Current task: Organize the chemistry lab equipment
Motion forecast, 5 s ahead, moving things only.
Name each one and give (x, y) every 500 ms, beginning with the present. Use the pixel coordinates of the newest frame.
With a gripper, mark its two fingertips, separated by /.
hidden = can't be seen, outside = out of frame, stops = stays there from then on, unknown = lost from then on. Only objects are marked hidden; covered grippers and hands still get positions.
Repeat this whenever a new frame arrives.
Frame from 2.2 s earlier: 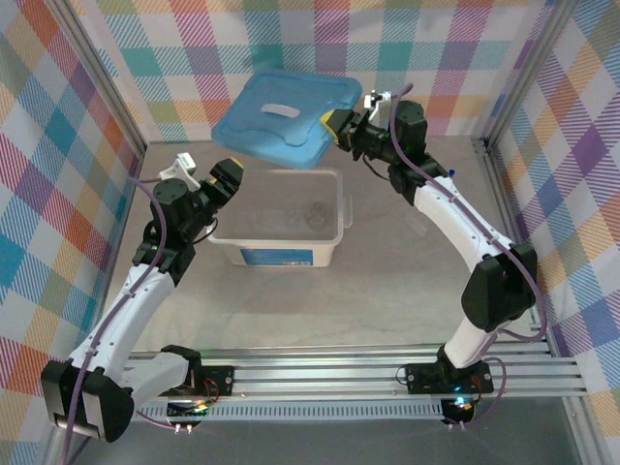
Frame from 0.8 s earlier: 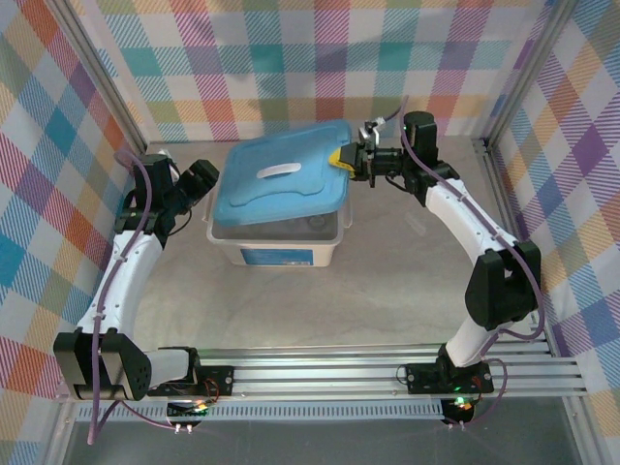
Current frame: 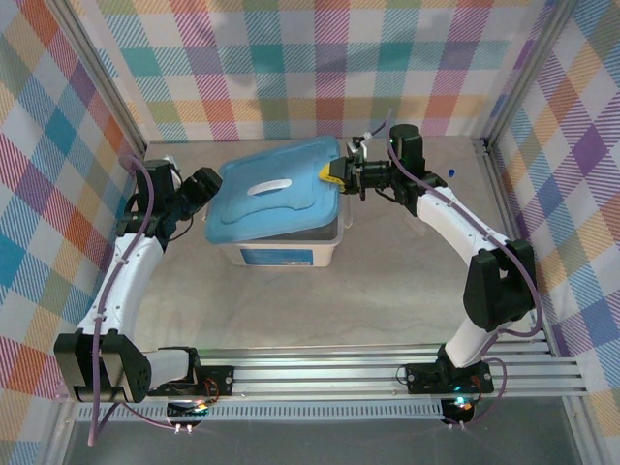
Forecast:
blue plastic lid: (274, 189) (273, 191) (272, 192) (275, 193) (277, 193) (281, 197) (285, 201) (285, 203) (285, 203) (288, 202) (290, 201)
robot's left gripper: (199, 196)/(215, 179) (202, 200)/(218, 184) (206, 201)/(222, 185) (222, 203)/(239, 189) (229, 201)/(245, 187) (234, 200)/(251, 187) (238, 200)/(255, 187) (238, 200)/(255, 188) (239, 200)/(256, 188) (249, 199)/(268, 188) (255, 198)/(275, 187)
robot's right gripper: (320, 176)/(321, 178) (319, 176)/(320, 178) (319, 179)/(319, 182) (322, 182)/(323, 185) (326, 180)/(328, 187) (328, 181)/(335, 197) (336, 189)/(346, 205) (353, 188)/(365, 203) (327, 191)/(338, 205) stops

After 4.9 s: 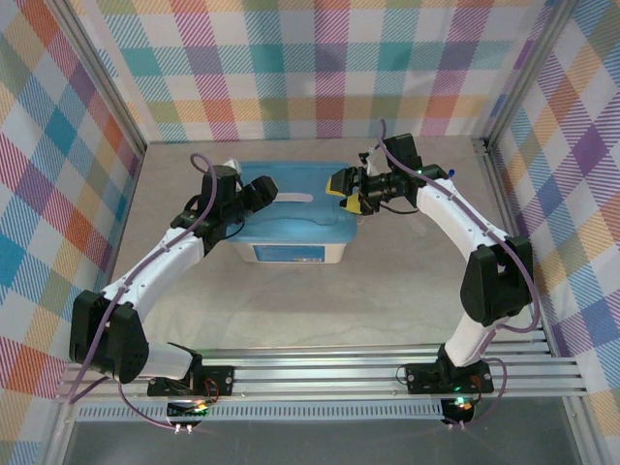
blue plastic lid: (290, 201) (290, 201) (290, 201) (290, 201) (290, 201) (289, 201) (288, 201) (288, 201) (288, 201) (293, 199) (300, 193)
white plastic storage bin: (290, 213) (290, 213) (290, 213) (290, 213) (290, 213) (290, 213) (289, 213) (289, 213) (289, 213) (293, 211) (300, 205)
robot's left gripper: (254, 198)/(274, 187) (239, 189)/(260, 178) (194, 201)/(217, 187) (203, 212)/(224, 197) (212, 214)/(233, 199) (217, 211)/(233, 198) (218, 208)/(232, 198) (221, 206)/(234, 199) (222, 207)/(235, 201) (224, 206)/(239, 200) (236, 197)/(252, 192)
robot's right gripper: (327, 192)/(340, 205) (330, 187)/(346, 198) (349, 184)/(370, 194) (350, 194)/(377, 207) (347, 199)/(372, 212) (342, 200)/(363, 214) (346, 201)/(358, 210) (347, 199)/(358, 206) (345, 198)/(356, 203) (344, 198)/(356, 202) (349, 191)/(365, 197)

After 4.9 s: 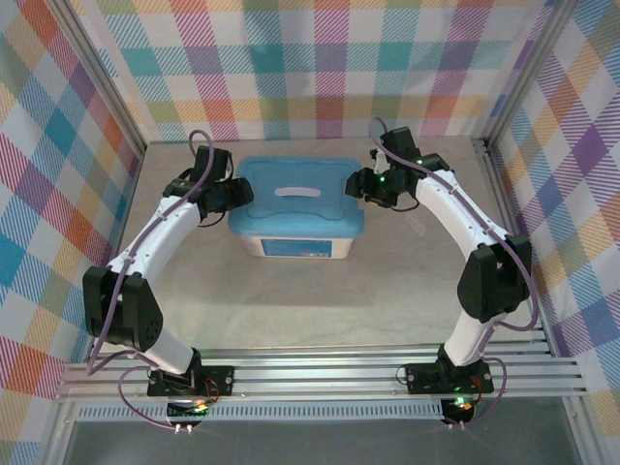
blue plastic lid: (297, 196) (310, 181) (315, 174) stops
white plastic storage bin: (297, 208) (310, 194) (315, 187) stops
blue-capped test tube: hidden (427, 197) (427, 197) (427, 197) (427, 197) (427, 197) (427, 197) (426, 195) (421, 184) (419, 180) (417, 175)
blue-capped test tube: hidden hidden (434, 196) (434, 196) (434, 196) (434, 196) (434, 196) (433, 194) (428, 186) (426, 183) (423, 180)
robot's left gripper: (233, 199)/(248, 194) (247, 184)/(263, 178) (252, 176)/(271, 169) (241, 176)/(266, 165) (223, 198)/(248, 186) (221, 210)/(247, 199) (222, 211)/(247, 199) (222, 211)/(248, 199) (222, 211)/(248, 199) (222, 212)/(248, 200) (211, 220)/(240, 206)
robot's right gripper: (347, 193)/(363, 199) (357, 178)/(374, 185) (359, 169)/(378, 178) (362, 162)/(387, 173) (388, 205)/(414, 219) (418, 225)/(434, 245) (414, 218)/(435, 238) (409, 207)/(429, 226) (402, 199)/(420, 218) (396, 192)/(414, 212) (412, 192)/(437, 210)

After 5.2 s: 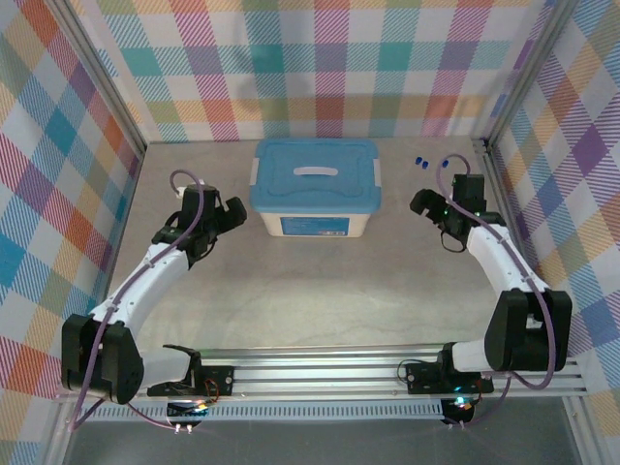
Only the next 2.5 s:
robot's left gripper: (203, 222)/(234, 207) (196, 213)/(231, 207) (197, 219)/(231, 217) (199, 231)/(233, 230) stops
robot's right gripper: (418, 203)/(446, 221) (412, 221)/(445, 227) stops

